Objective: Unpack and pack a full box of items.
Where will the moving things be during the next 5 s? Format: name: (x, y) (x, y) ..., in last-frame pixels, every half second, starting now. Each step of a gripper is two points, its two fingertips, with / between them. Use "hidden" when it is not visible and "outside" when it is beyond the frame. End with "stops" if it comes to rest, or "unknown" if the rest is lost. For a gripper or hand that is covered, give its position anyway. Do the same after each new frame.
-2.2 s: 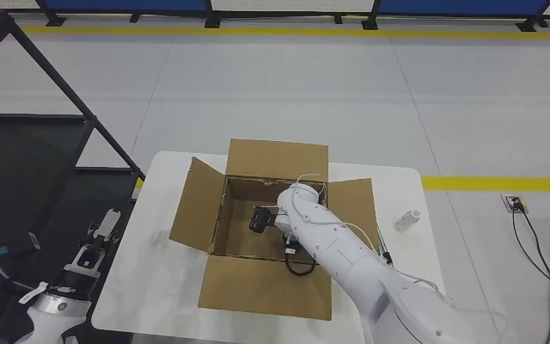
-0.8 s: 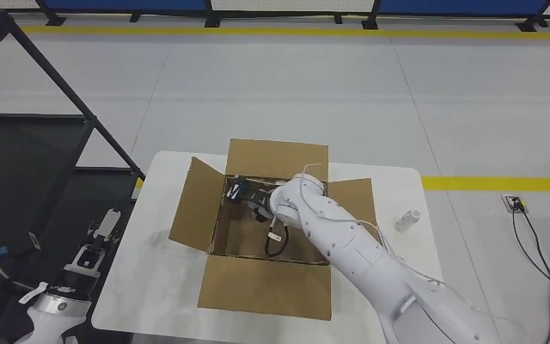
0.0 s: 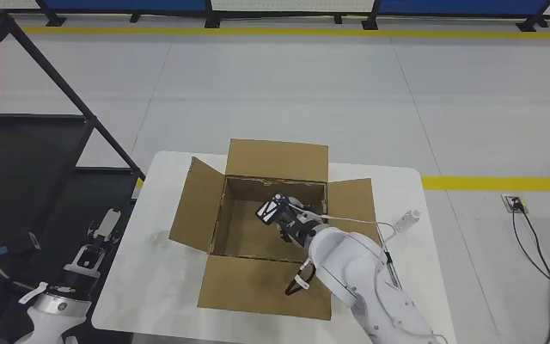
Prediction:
short flanged metal cylinder: (293, 207) (297, 194) (345, 218) (394, 241) (420, 253) (416, 251) (412, 250) (403, 242) (399, 238) (398, 243) (398, 244)
robot's right gripper: (276, 219)/(291, 203) (285, 205)/(302, 189) (396, 231)/(412, 218) (409, 251)/(422, 245) (407, 254)/(420, 249) (402, 249)/(416, 245) (402, 250)/(417, 246) (400, 251)/(419, 246) (402, 250)/(418, 246) (410, 249)/(428, 241) (417, 254)/(432, 242)

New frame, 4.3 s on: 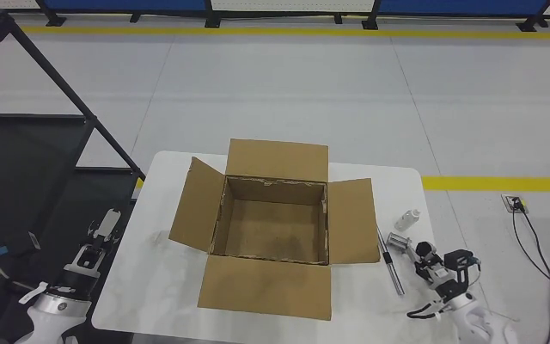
cardboard box: (272, 225) (272, 225) (272, 225) (272, 225) (272, 225) (268, 226) (262, 227) stops
robot's left gripper: (109, 222)/(115, 212) (106, 222)/(111, 211) (102, 222)/(107, 211) (122, 227)/(136, 220) (119, 228)/(128, 222) (117, 232)/(124, 226) (110, 236)/(116, 229) (113, 237)/(119, 230) (122, 234)/(132, 228) stops
robot's right gripper: (405, 247)/(421, 243) (413, 256)/(431, 243) (417, 255)/(432, 242) (391, 223)/(392, 217) (366, 220)/(371, 220) (362, 222)/(362, 222) (356, 221)/(356, 221) (366, 231)/(367, 225) (420, 271)/(437, 250) (412, 268)/(433, 247) (392, 264)/(429, 239)

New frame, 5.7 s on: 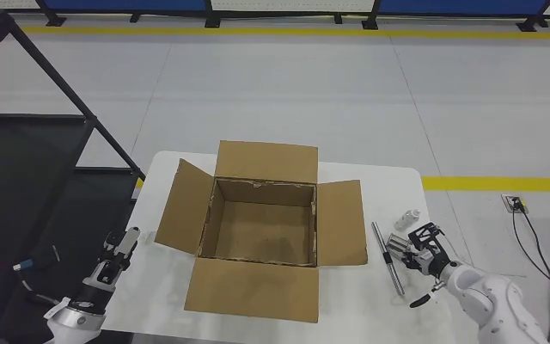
short flanged metal cylinder: (399, 244) (402, 242) (406, 230) (353, 210) (273, 206) (256, 211) (255, 217) (252, 229) (253, 231) stops
robot's left gripper: (124, 234)/(136, 230) (124, 234)/(136, 230) (124, 234)/(135, 230) (99, 233)/(105, 226) (83, 240)/(84, 234) stops
robot's right gripper: (388, 252)/(416, 236) (398, 245)/(409, 239) (414, 232)/(428, 225) (343, 216)/(358, 204) (265, 209)/(275, 198) (254, 214)/(264, 203) (252, 220)/(262, 210) (247, 233)/(257, 221) (235, 240)/(264, 206) (228, 233)/(259, 197) (263, 217)/(307, 190)

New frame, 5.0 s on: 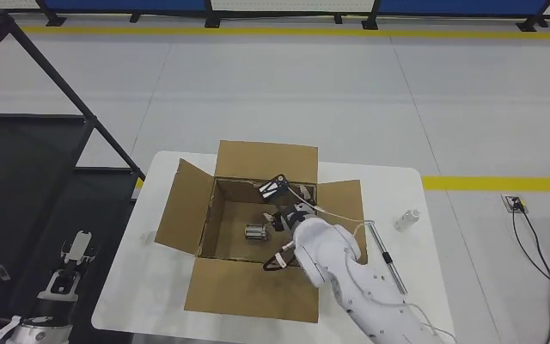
metal rod with black band: (387, 258) (387, 258) (387, 258) (387, 258) (387, 258) (387, 258) (387, 258) (386, 259) (386, 259) (365, 245) (331, 222)
robot's right gripper: (263, 217)/(307, 190) (340, 243)/(400, 227) (358, 248)/(420, 237) (383, 250)/(442, 244) (376, 261)/(424, 253) (379, 257)/(402, 254) (378, 255)/(395, 253) (376, 257)/(390, 254) (378, 259)/(389, 257) (388, 246)/(389, 246) (400, 199)/(401, 199)

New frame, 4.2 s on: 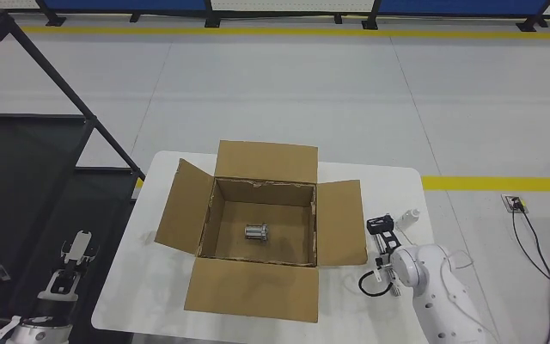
metal rod with black band: (386, 259) (352, 236) (318, 213) (290, 198) (286, 210) (282, 222) (280, 229) stops
small white plastic bottle: (407, 219) (407, 219) (407, 219) (407, 219) (407, 219) (407, 219) (407, 219) (407, 219) (407, 219) (407, 219) (401, 207)
robot's right gripper: (380, 258)/(385, 257) (399, 230)/(400, 230) (373, 180)/(375, 180) (273, 195)/(274, 194) (278, 220)/(278, 219) (279, 226)/(283, 222) (264, 220)/(277, 207) (294, 196)/(343, 176) (399, 188)/(460, 204) (389, 211)/(441, 220) (394, 210)/(422, 214)

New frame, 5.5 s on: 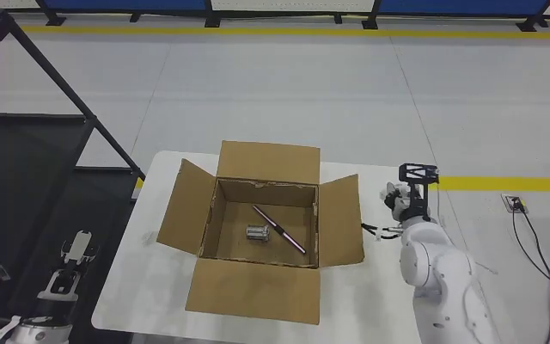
small white plastic bottle: (393, 192) (338, 199) (283, 206) (286, 212) (286, 216) stops
robot's left gripper: (83, 240)/(84, 234) (83, 240)/(84, 234) (83, 240)/(84, 234) (83, 240)/(84, 234) (83, 240)/(84, 234) (81, 238)/(83, 227) (94, 236)/(104, 223) (123, 221)/(140, 217) (167, 219)/(193, 228) (205, 222)/(235, 238) (216, 223)/(246, 236)
robot's right gripper: (391, 183)/(402, 184) (317, 184)/(329, 181) (274, 207)/(282, 202) (279, 210)/(287, 206) (275, 215)/(295, 203) (268, 218)/(316, 198) (280, 221)/(333, 204) (287, 211)/(339, 196) (349, 203)/(382, 208) (344, 204)/(373, 214) (321, 200)/(330, 204)

